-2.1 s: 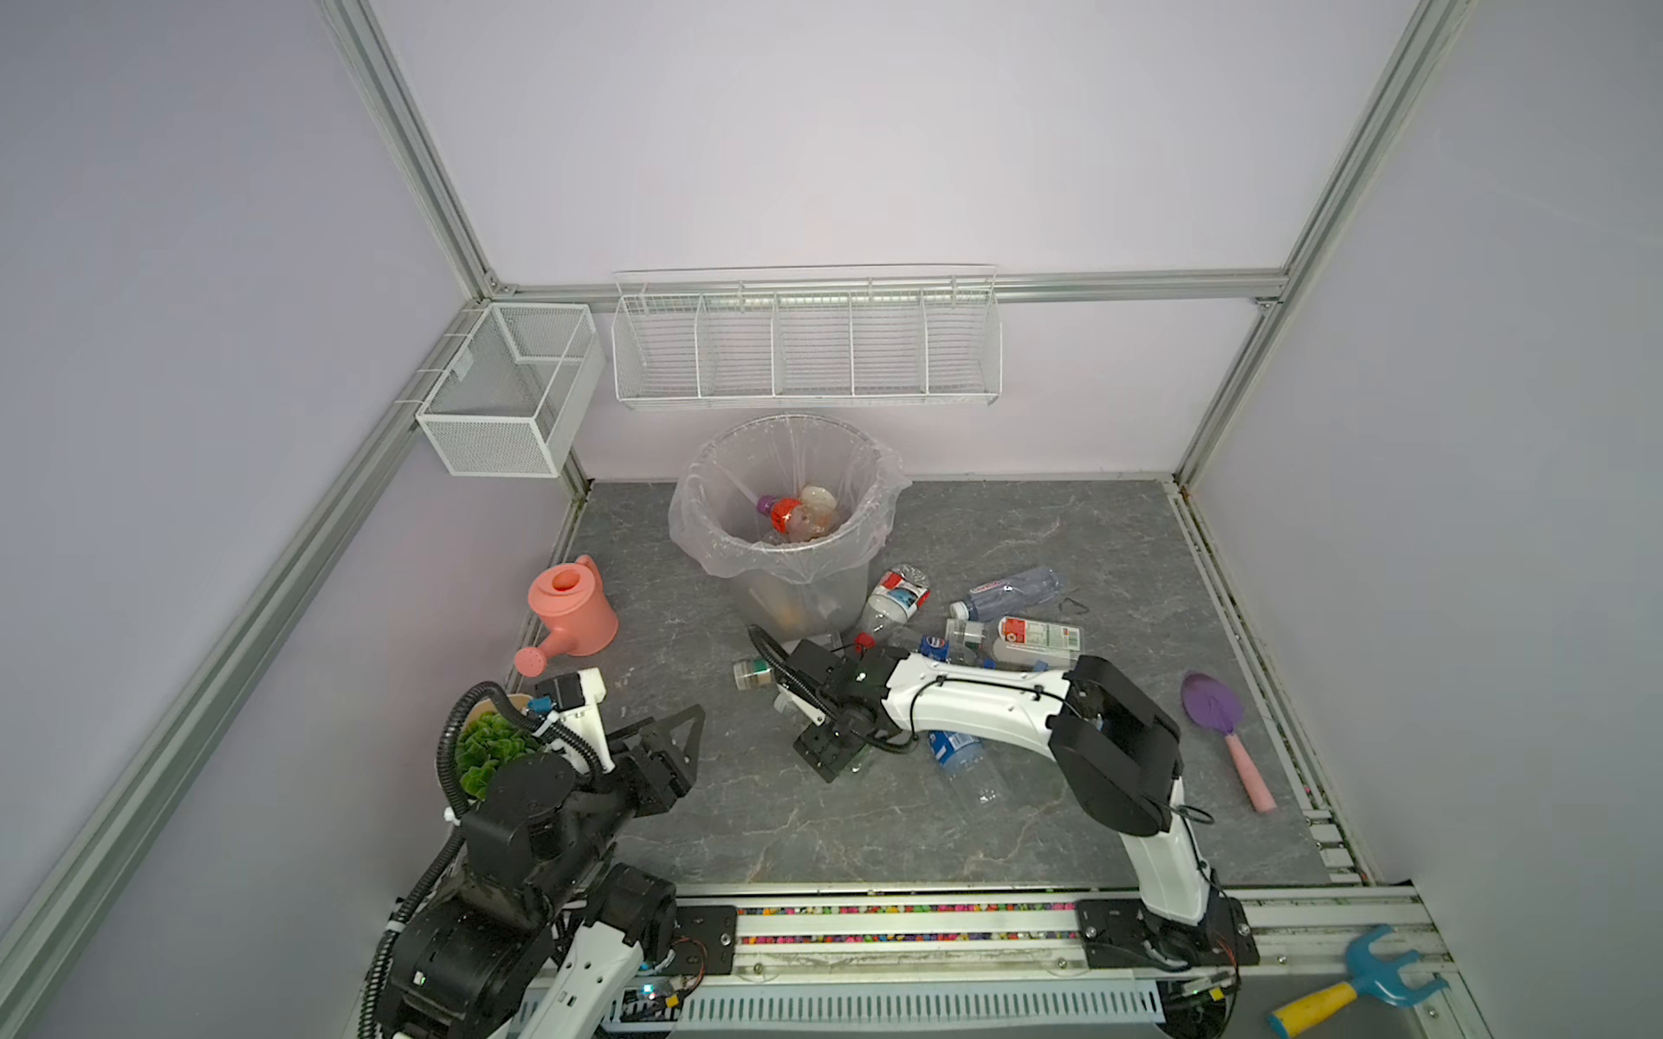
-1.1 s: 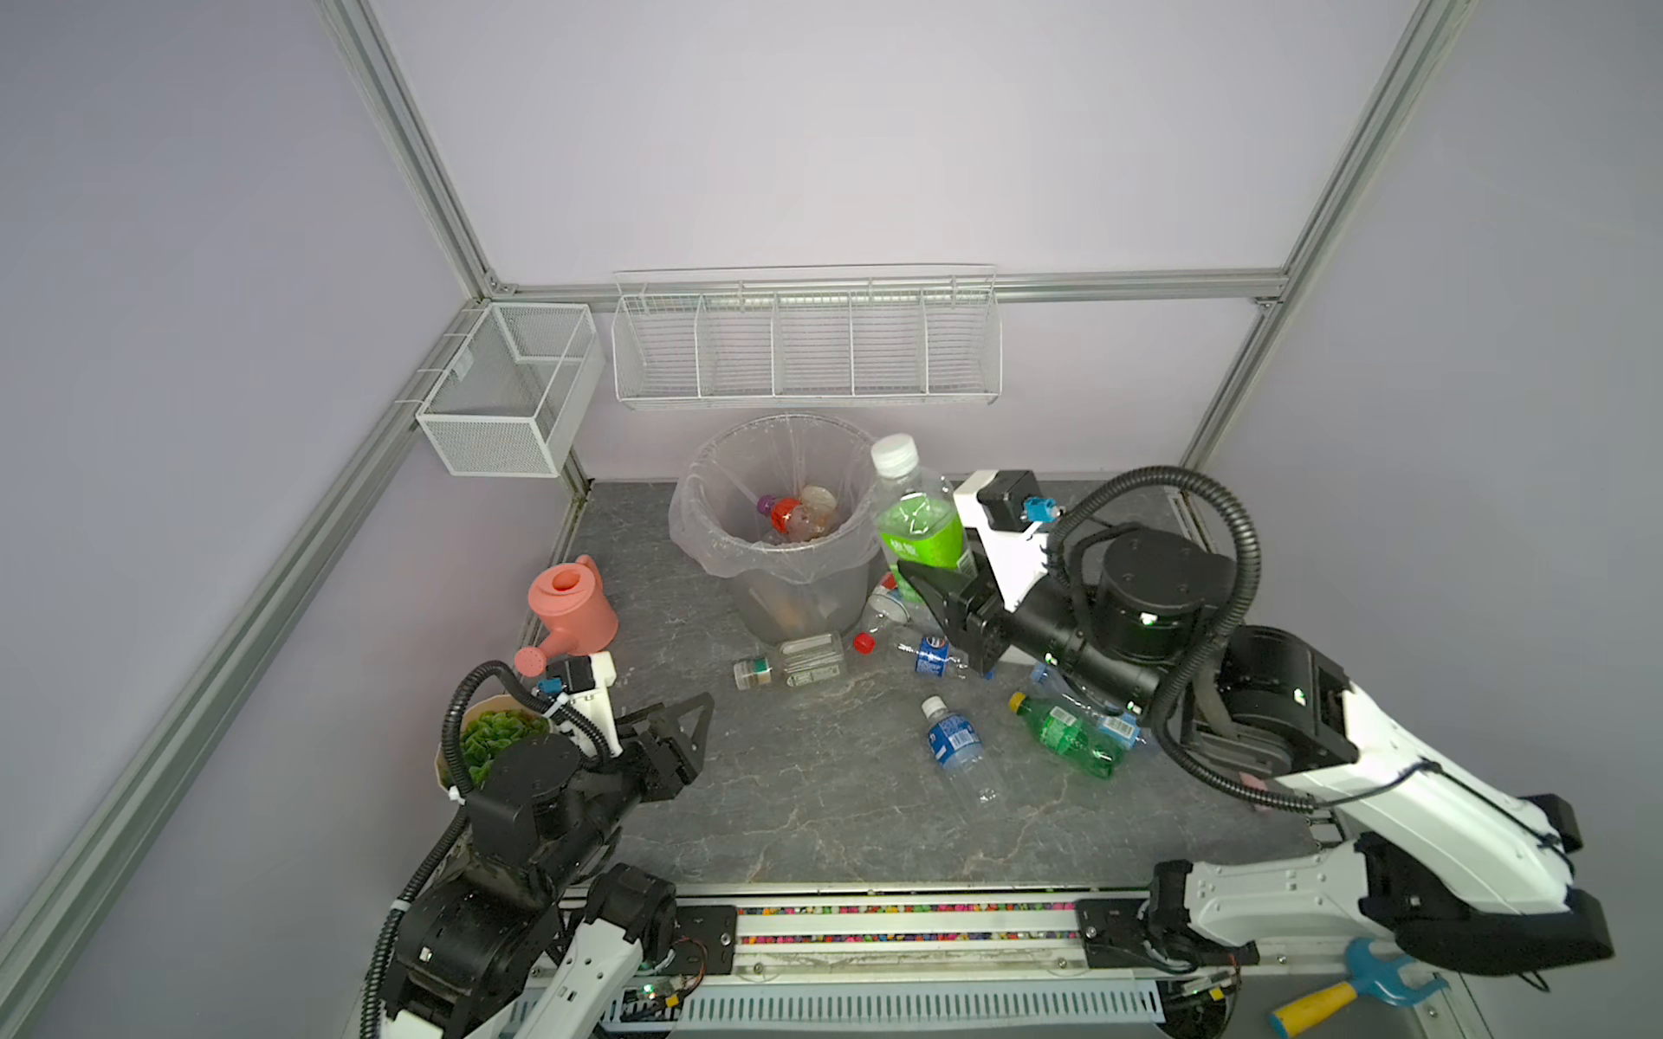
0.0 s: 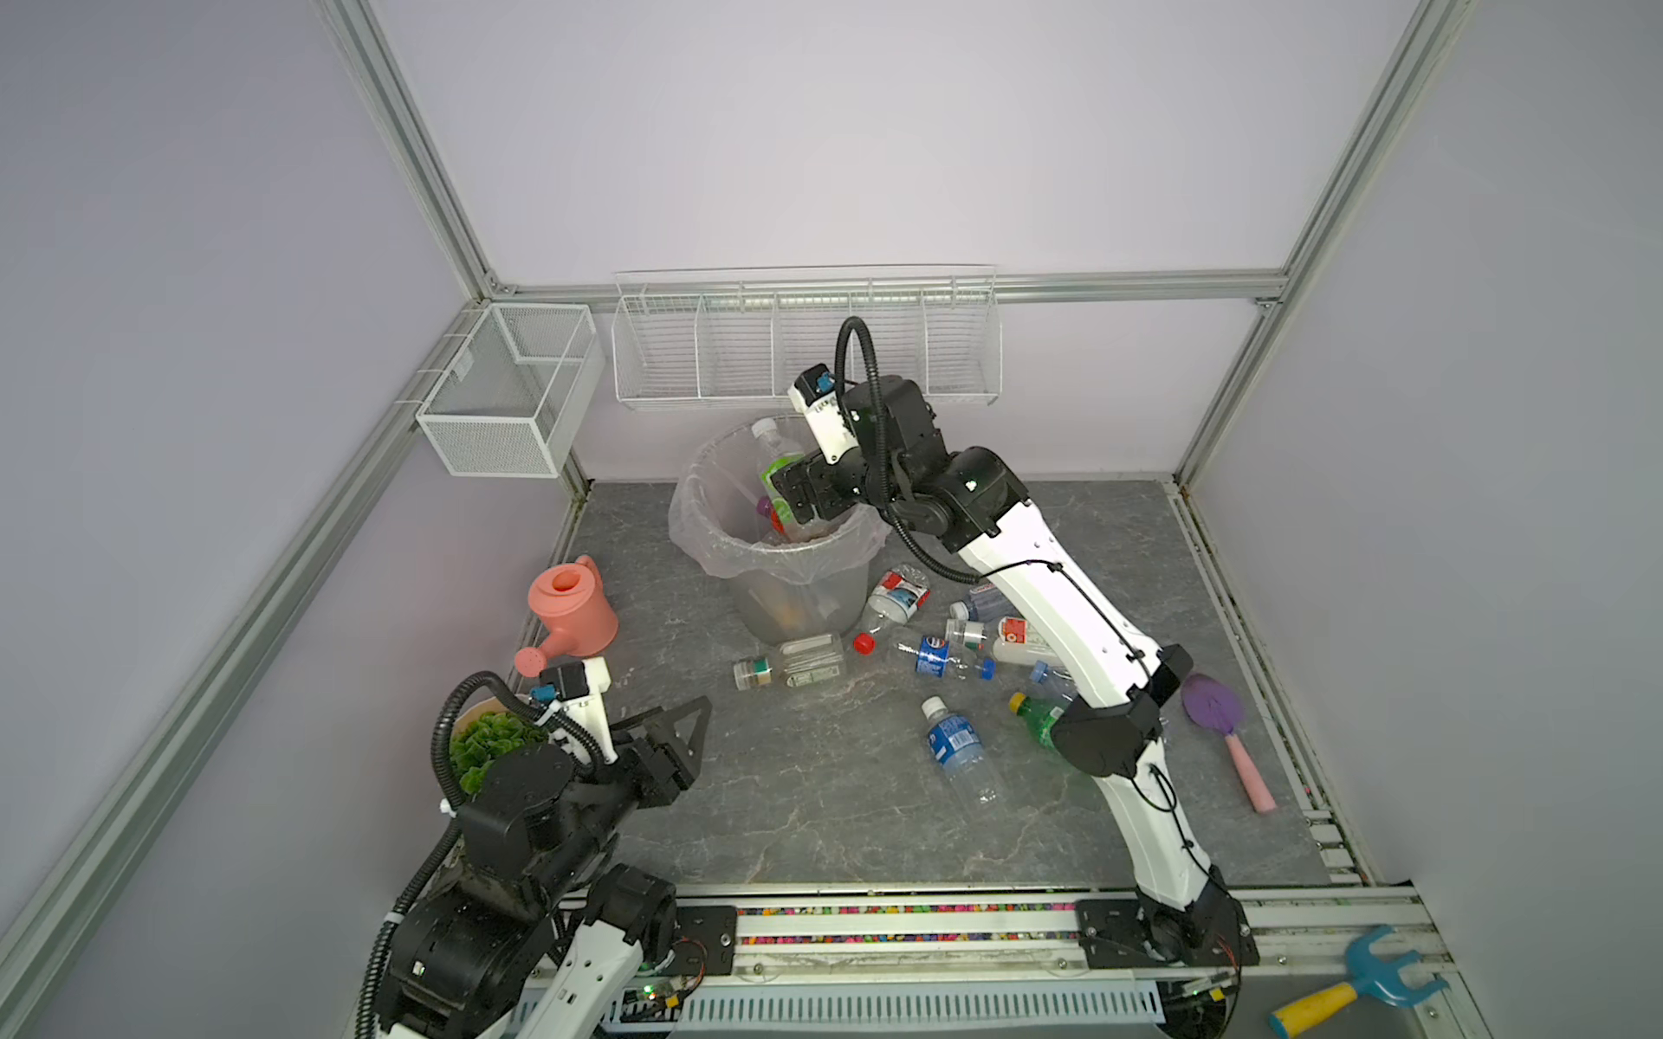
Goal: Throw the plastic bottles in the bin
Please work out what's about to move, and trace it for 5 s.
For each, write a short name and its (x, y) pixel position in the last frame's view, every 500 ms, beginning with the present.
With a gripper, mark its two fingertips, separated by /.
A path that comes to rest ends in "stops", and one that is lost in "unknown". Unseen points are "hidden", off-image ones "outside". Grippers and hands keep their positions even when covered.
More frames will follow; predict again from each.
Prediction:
clear bottle with lime-green label: (785, 478) (754, 525) stops
clear square bottle: (790, 668) (790, 668) (790, 668) (790, 668) (793, 665) (801, 661) (809, 664) (811, 675) (807, 684) (803, 690) (746, 668)
left gripper: (660, 707)/(709, 696) (681, 691)/(733, 683) (772, 683)/(813, 694) (790, 652)/(819, 675) (787, 642)/(806, 675) (795, 640)/(817, 671) (799, 657)/(833, 679) (798, 670)/(837, 683) (794, 681)/(837, 689) (790, 690)/(826, 695) (725, 695)/(769, 694)
right gripper: (774, 481)/(813, 465) (850, 434)/(922, 374) (891, 556)/(948, 538) (974, 595)/(1029, 579) (998, 626)/(1058, 600) (995, 627)/(1057, 597) (995, 628)/(1055, 597) (999, 629)/(1059, 597) (1005, 629)/(1066, 597) (1014, 629)/(1075, 600) (1022, 631)/(1084, 600)

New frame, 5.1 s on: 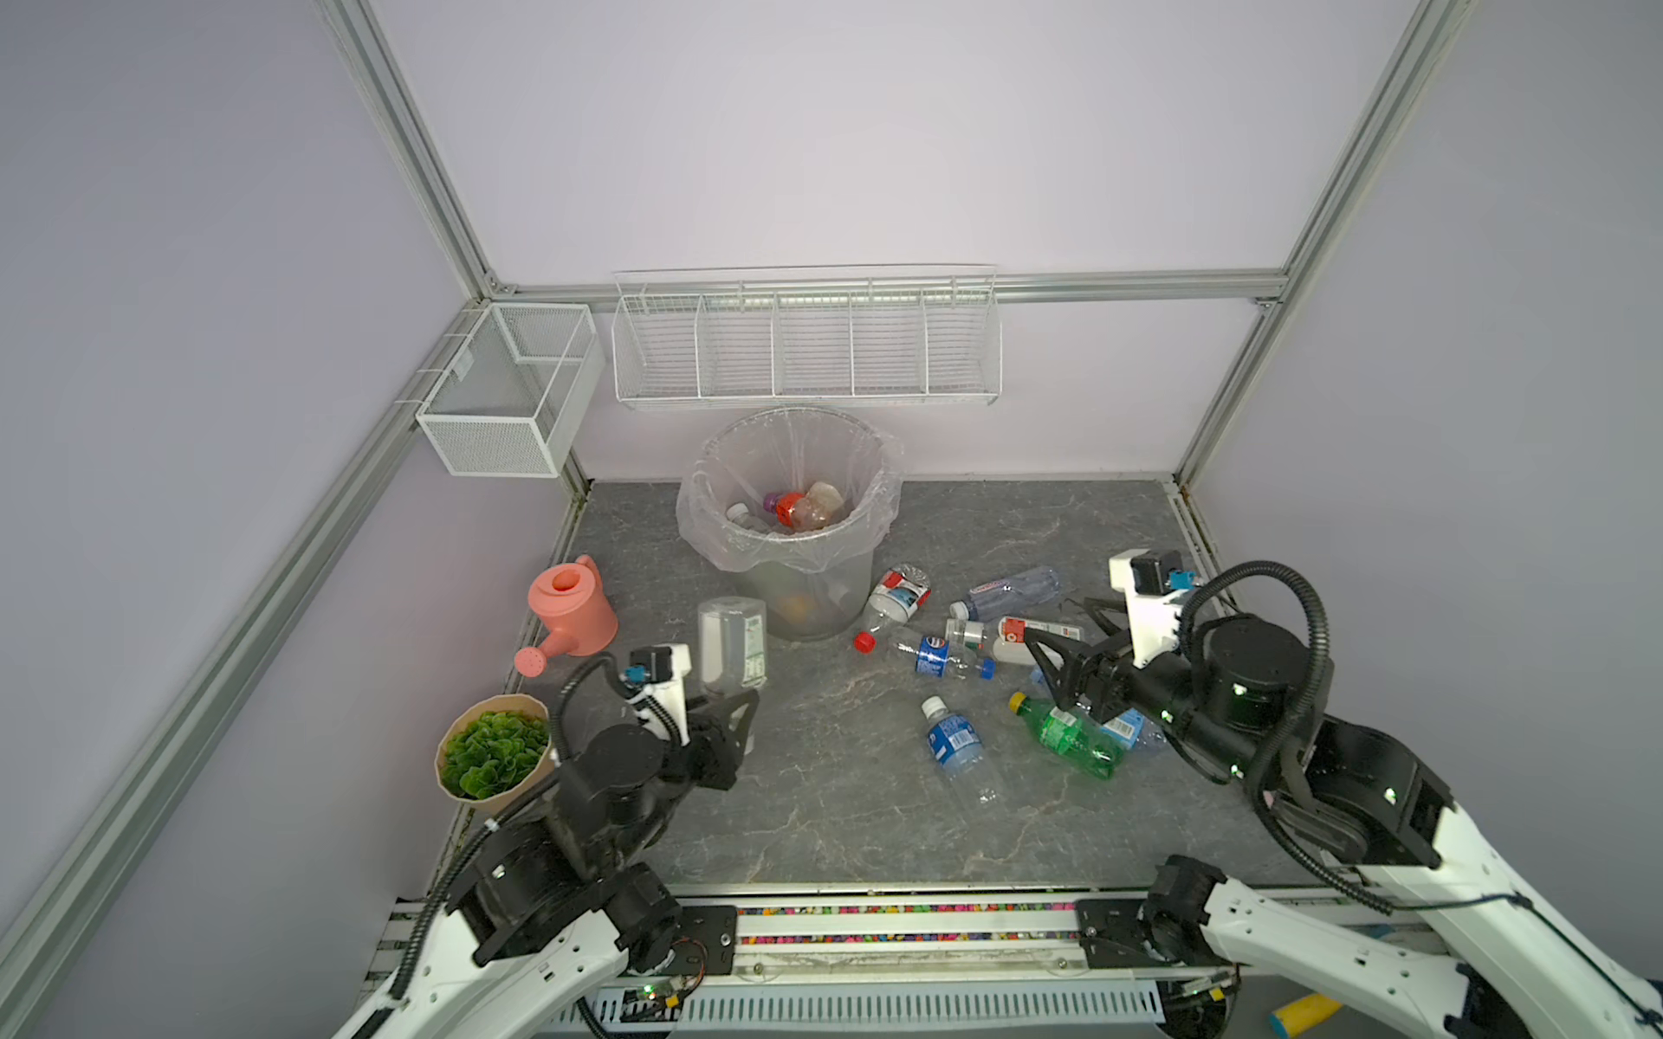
clear square bottle: (733, 662) (703, 534) (766, 509) (778, 508) stops
blue-label bottle with white cap: (961, 748) (961, 748) (961, 748) (961, 748) (961, 748) (961, 748) (946, 771) (933, 761) (907, 660) (918, 490) (845, 410)
left gripper: (709, 696)/(756, 694) (687, 546)/(744, 540) (748, 448)/(798, 445) (643, 470)/(733, 464) (636, 564)/(721, 569) (652, 646)/(726, 649) (650, 673)/(722, 675) stops
right gripper: (1024, 631)/(1086, 600) (1029, 634)/(1091, 604) (1045, 645)/(1105, 614) (1024, 649)/(1085, 622) (971, 673)/(1020, 657) (948, 738)/(991, 718) (909, 787)/(954, 769) (902, 771)/(943, 758) (876, 681)/(925, 665) (877, 513)/(943, 505) (841, 427)/(902, 414)

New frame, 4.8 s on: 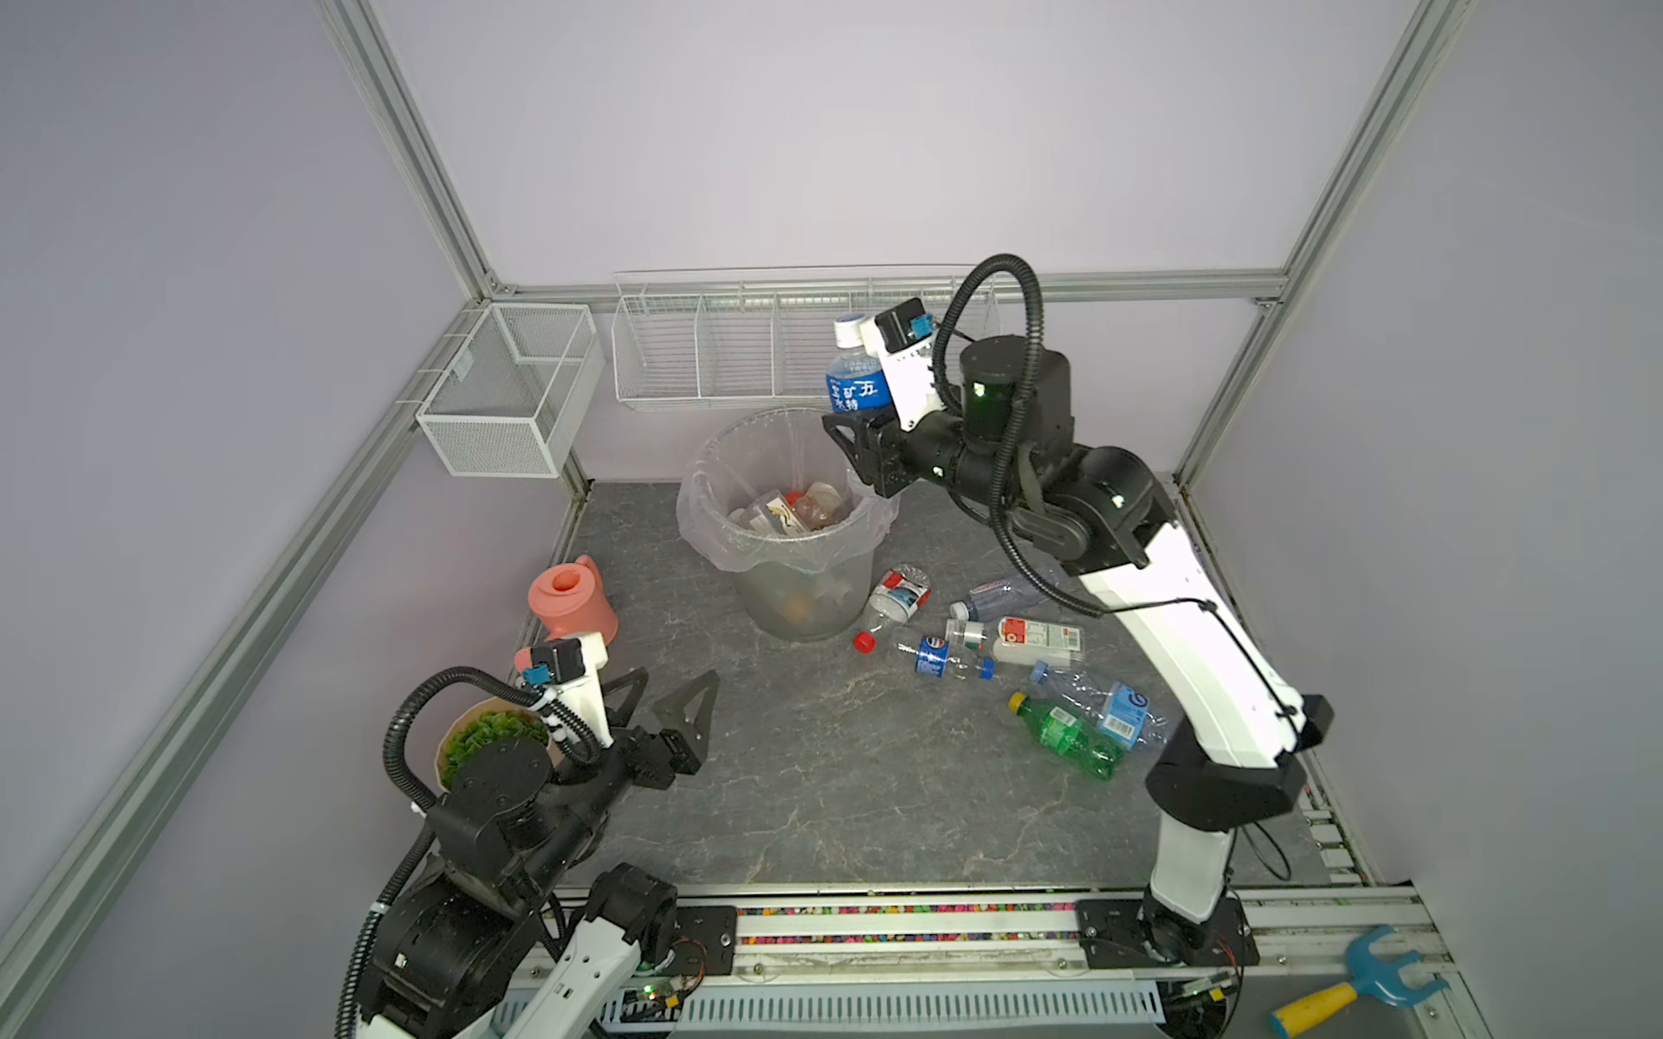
blue-label bottle with white cap: (860, 395) (823, 434) (786, 473) (764, 496) stops
green bottle with yellow cap: (1068, 735) (1068, 735) (1068, 735) (1068, 735) (1068, 735) (1068, 735) (1068, 739) (1056, 742) (1041, 743) (1027, 745) (1003, 642)
left gripper: (644, 670)/(715, 673) (656, 664)/(727, 668) (668, 658)/(739, 663) (740, 662)/(801, 669) (906, 683)/(947, 699) (1058, 709)/(1088, 740) (1074, 723)/(1113, 750) (1053, 729)/(1096, 747) (1030, 734)/(1076, 743) (1007, 739)/(1056, 739) (991, 642)/(1043, 644)
right gripper: (824, 418)/(883, 410) (867, 441)/(929, 420) (910, 464)/(975, 430) (971, 516)/(1040, 479) (1071, 595)/(1146, 570) (1176, 606)/(1260, 606) (1214, 616)/(1300, 628) (1218, 627)/(1302, 639) (1217, 637)/(1298, 648) stops

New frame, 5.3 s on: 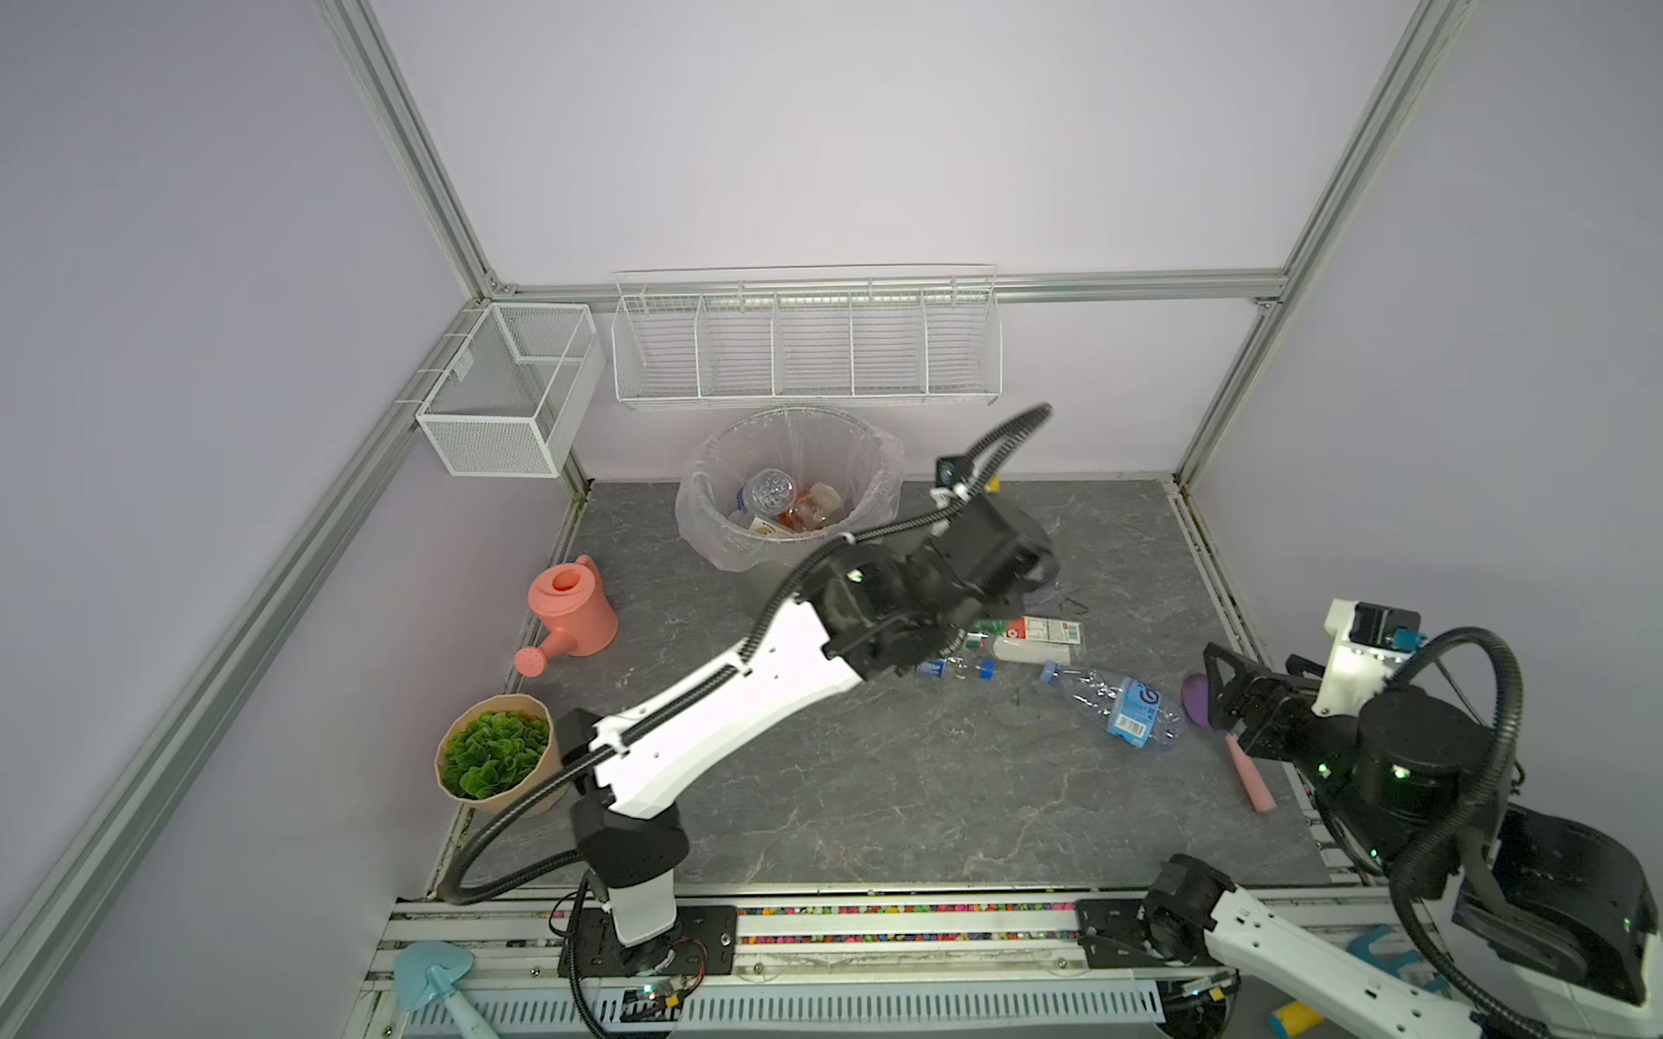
green bottle with yellow cap: (987, 564) (824, 431) (842, 494) stops
small bottle with blue cap and label: (946, 660) (946, 660) (946, 660) (946, 660) (946, 660) (946, 661) (946, 664) (946, 676) (942, 712) (952, 643) (903, 511)
left gripper: (982, 569)/(1037, 574) (808, 421)/(844, 426) (756, 418)/(827, 419) (624, 457)/(720, 435) (641, 558)/(727, 549) (625, 626)/(702, 615) (614, 651)/(689, 640) stops
right gripper: (1208, 647)/(1291, 657) (1172, 644)/(1250, 652) (1160, 645)/(1237, 650) (1122, 637)/(1191, 640) (1018, 631)/(1061, 620) (941, 630)/(979, 617) (901, 643)/(936, 628) (887, 672)/(922, 654) (894, 707)/(927, 689) (908, 630)/(947, 614) (865, 490)/(911, 478)

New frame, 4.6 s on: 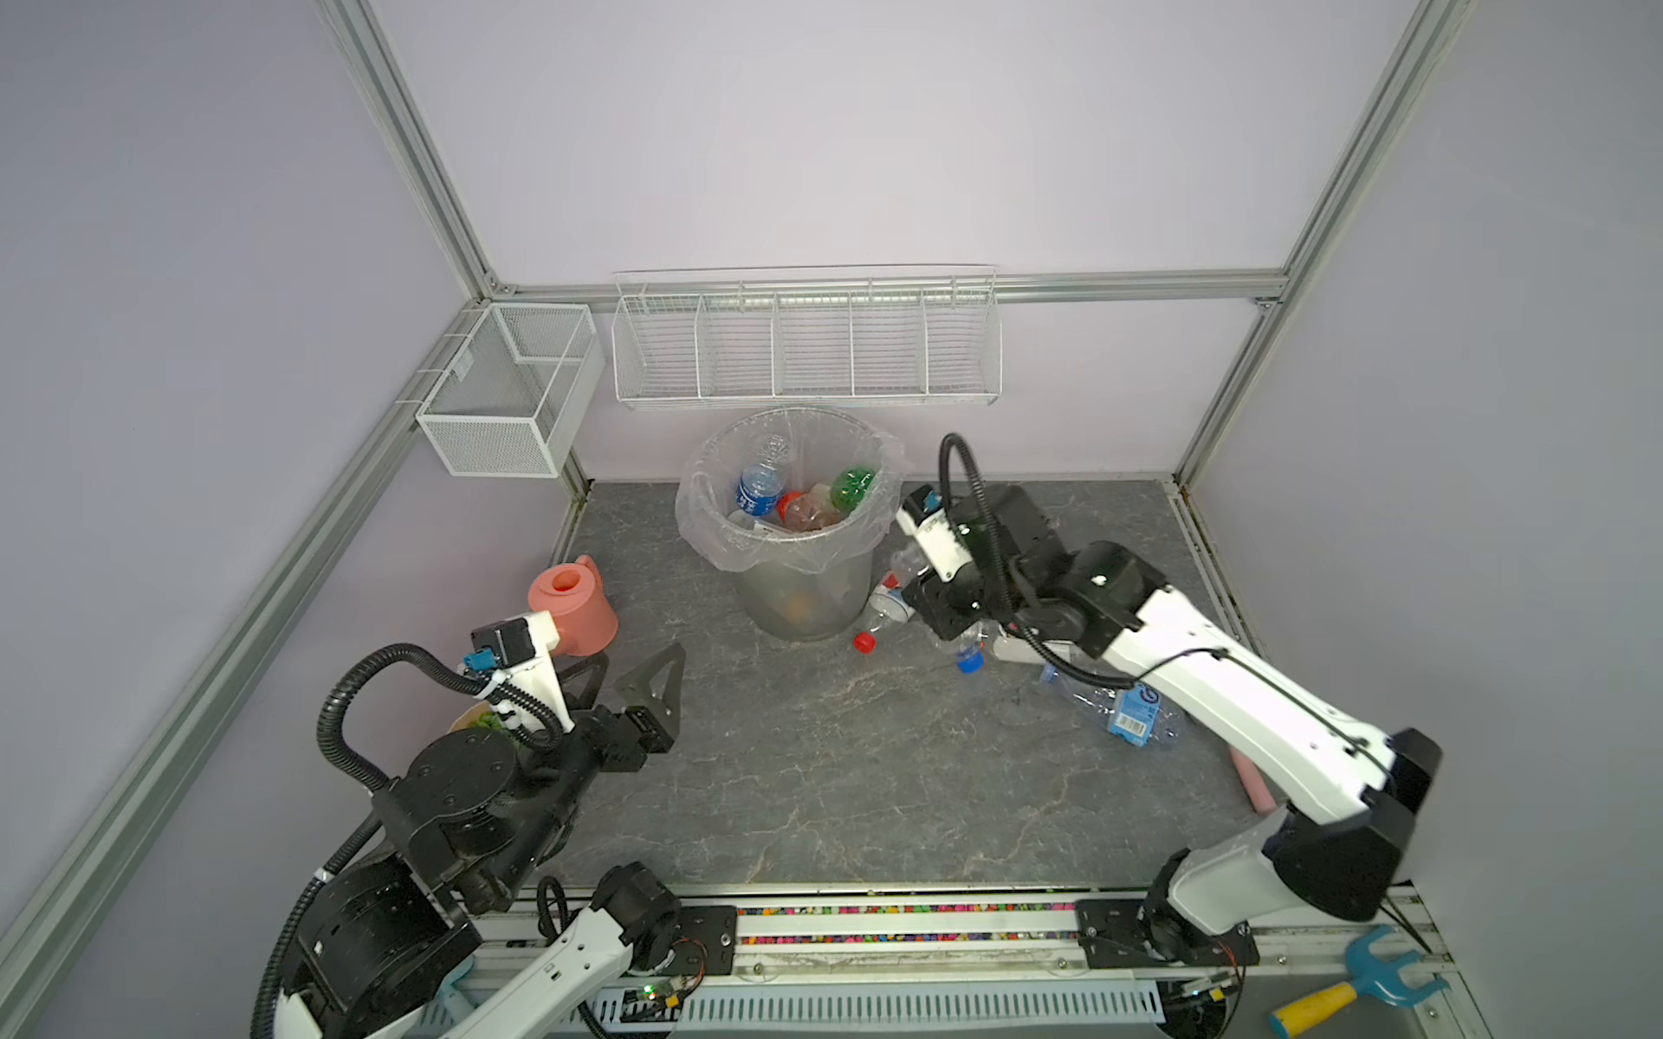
small bottle with blue cap and label: (956, 618) (884, 472) (824, 462) (801, 501) (811, 510) (813, 512) (813, 512) (813, 512) (813, 512) (813, 512) hidden
bottle with red cap and label: (891, 605) (891, 605) (891, 605) (891, 605) (891, 605) (893, 605) (896, 605) (901, 608) (903, 610) (901, 602) (890, 480)
left gripper: (605, 655)/(681, 644) (611, 655)/(687, 646) (607, 659)/(680, 651) (613, 658)/(684, 650) (696, 648)/(756, 647) (807, 646)/(849, 652) (866, 649)/(904, 659) (872, 649)/(909, 657) (870, 647)/(904, 652) (872, 638)/(904, 643) (858, 540)/(897, 545)
right gripper: (912, 603)/(954, 587) (848, 449)/(895, 439) (772, 406)/(825, 394) (742, 405)/(804, 377) (840, 424)/(911, 380) (976, 491)/(1055, 449) (1070, 562)/(1157, 532) (1108, 587)/(1193, 563) (1127, 598)/(1210, 577) (1137, 605)/(1220, 585) (1160, 607)/(1245, 590)

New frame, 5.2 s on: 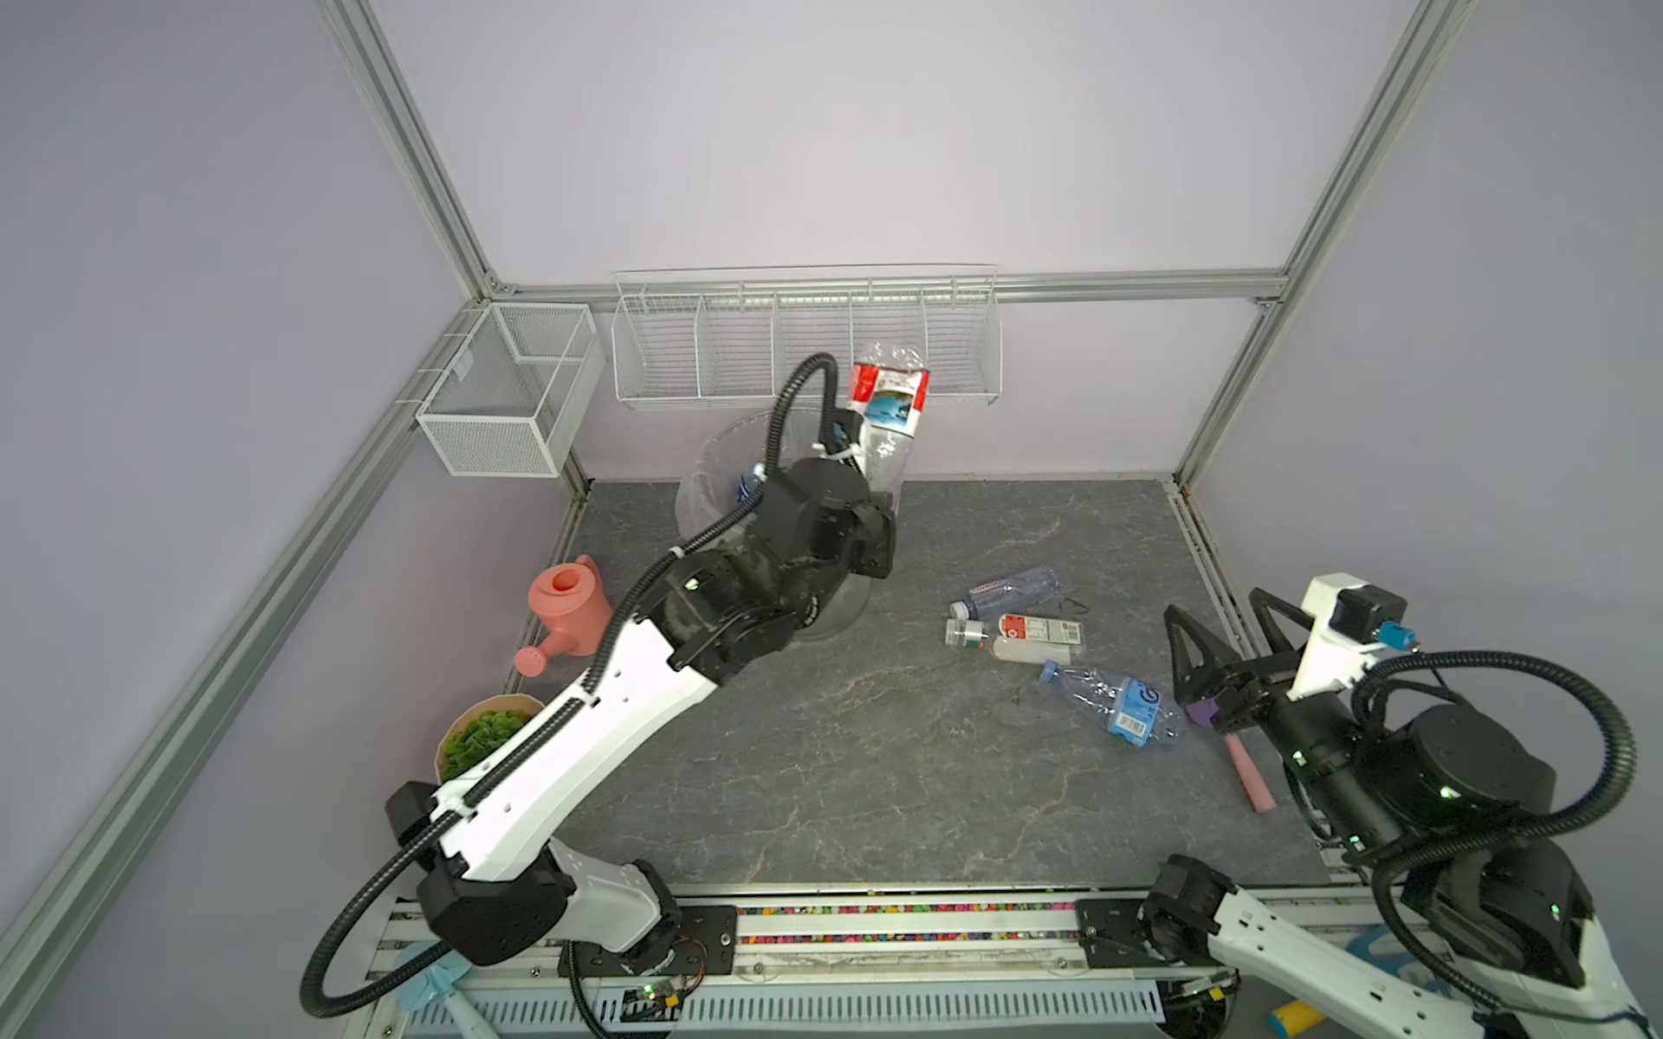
bottle with red cap and label: (886, 431) (772, 415) (804, 494) (788, 497) stops
large clear bottle with light-blue label: (1117, 704) (1117, 704) (1117, 704) (1117, 704) (1119, 704) (1123, 704) (1110, 706) (1082, 708) (1077, 634) (1051, 484) (902, 397)
left gripper: (852, 501)/(894, 507) (741, 462)/(789, 460) (730, 475)/(792, 473) (709, 523)/(780, 522) (695, 569)/(771, 570) (697, 610)/(770, 615) (694, 633)/(765, 641) (683, 636)/(756, 644) (688, 646)/(758, 652) (704, 672)/(768, 673) (715, 696)/(775, 696)
right gripper: (1169, 608)/(1255, 592) (1165, 612)/(1250, 596) (1146, 616)/(1223, 599) (1086, 619)/(1141, 604) (1045, 630)/(1084, 616) (1055, 663)/(1097, 646) (1055, 683)/(1101, 669) (1047, 687)/(1096, 680) (1047, 615)/(1099, 607) (1026, 469)/(1087, 462) (877, 393)/(931, 384)

